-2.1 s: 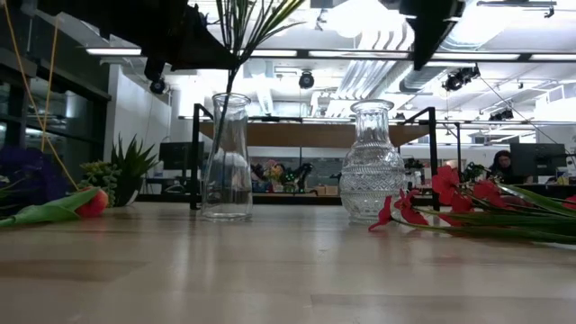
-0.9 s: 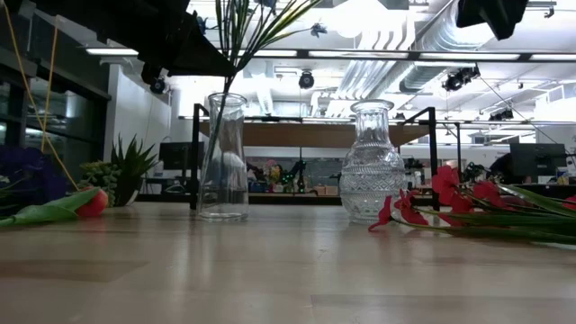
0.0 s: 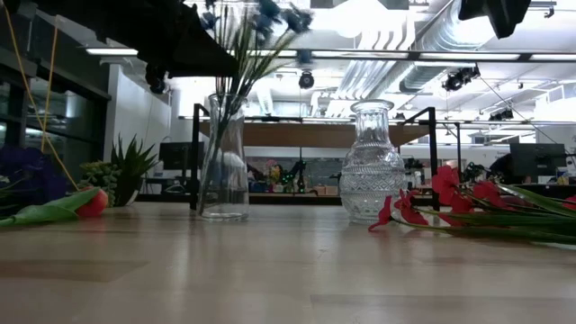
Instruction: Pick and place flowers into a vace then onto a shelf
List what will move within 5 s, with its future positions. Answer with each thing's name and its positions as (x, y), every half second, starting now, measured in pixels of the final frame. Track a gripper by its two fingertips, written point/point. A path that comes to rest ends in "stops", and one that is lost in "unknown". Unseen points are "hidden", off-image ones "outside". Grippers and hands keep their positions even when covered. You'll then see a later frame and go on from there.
robot's left gripper: (237, 72)/(241, 65) (235, 76)/(240, 69) (225, 71)/(228, 64) (198, 77)/(199, 70) (115, 112)/(113, 98) outside outside outside outside outside outside
robot's right gripper: (517, 39)/(506, 52) (517, 39)/(506, 52) (519, 39)/(508, 52) (518, 39)/(507, 52) (509, 44)/(499, 55) (503, 47)/(494, 57) (489, 53)/(481, 61) stops

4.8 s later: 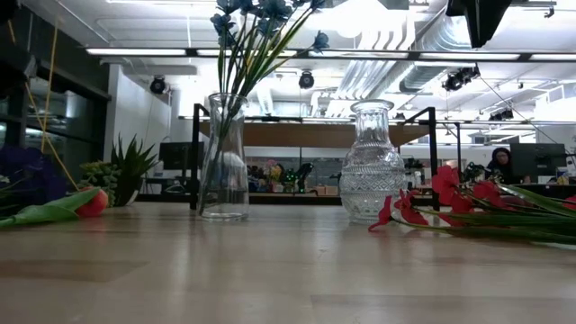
purple flower bunch: (25, 180) (25, 180) (25, 180) (28, 170) (31, 161) (34, 151) (68, 35) (146, 11) hidden hidden hidden
robot's right gripper: (485, 54)/(478, 61) (484, 54)/(476, 61) (483, 54)/(475, 61) (479, 53)/(472, 61) (480, 53)/(472, 61) (481, 53)/(472, 61) (480, 53)/(471, 61) (479, 53)/(471, 61) (480, 53)/(472, 61) (470, 56)/(464, 62) (465, 57)/(459, 62)

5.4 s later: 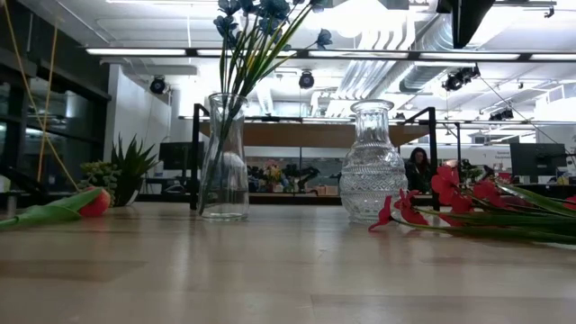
purple flower bunch: hidden hidden hidden hidden hidden hidden (175, 15) (164, 26) (150, 33) (155, 31) (171, 24)
robot's left gripper: outside outside outside outside outside outside outside outside (148, 4)/outside (150, 8)/(153, 2) outside
robot's right gripper: (464, 56)/(458, 62) (462, 56)/(457, 62) (430, 45)/(425, 54) (426, 42)/(422, 52) (428, 42)/(424, 51) (428, 42)/(423, 51) (428, 41)/(424, 51) (426, 41)/(422, 51) (415, 41)/(412, 50) (409, 38)/(407, 47) (406, 36)/(404, 46)

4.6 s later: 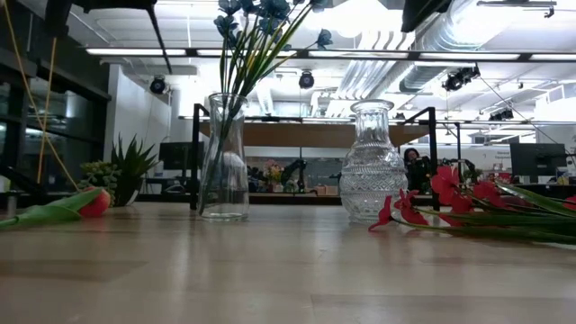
purple flower bunch: (157, 31) (175, 22) (191, 20) (220, 18) (211, 28) (207, 35) (210, 38) (215, 41) (215, 43) (216, 48) (218, 56)
robot's left gripper: (153, 6)/outside outside outside outside (211, 2)/outside (210, 14)/(215, 10) (218, 32)/(222, 28) (222, 39)/(227, 35) (222, 43)/(231, 36) (222, 50)/(232, 43) (215, 57)/(230, 47)

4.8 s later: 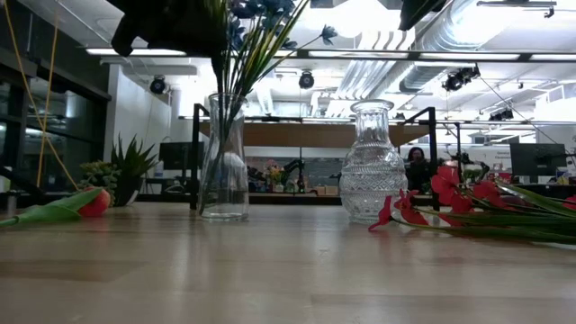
purple flower bunch: (217, 51) (221, 64) (222, 68) stops
robot's left gripper: (218, 54)/(231, 46) (209, 71)/(225, 61) (177, 69)/(190, 57) (134, 71)/(141, 53) (75, 99)/(87, 73) (33, 106)/(46, 78) (17, 108)/(32, 79) outside outside (2, 161)/(57, 145) outside/(52, 200)

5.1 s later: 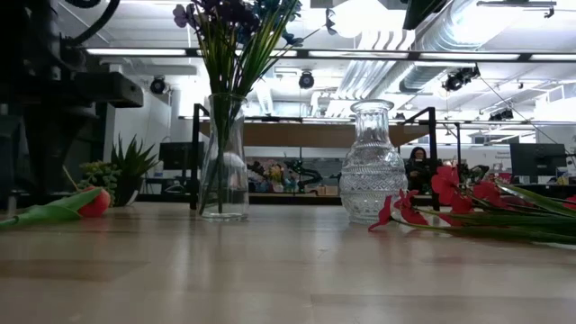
red tulip with green leaves: (59, 210) (59, 210) (59, 210) (59, 210) (59, 210) (57, 210) (33, 202) (23, 163) (46, 70) (86, 35) (119, 7)
robot's left gripper: outside/(48, 200) (7, 203)/(60, 198) (7, 237)/(60, 236) outside/(53, 248) (12, 249)/(38, 249) (1, 251)/(14, 252) outside outside outside (4, 35)/(15, 36) outside

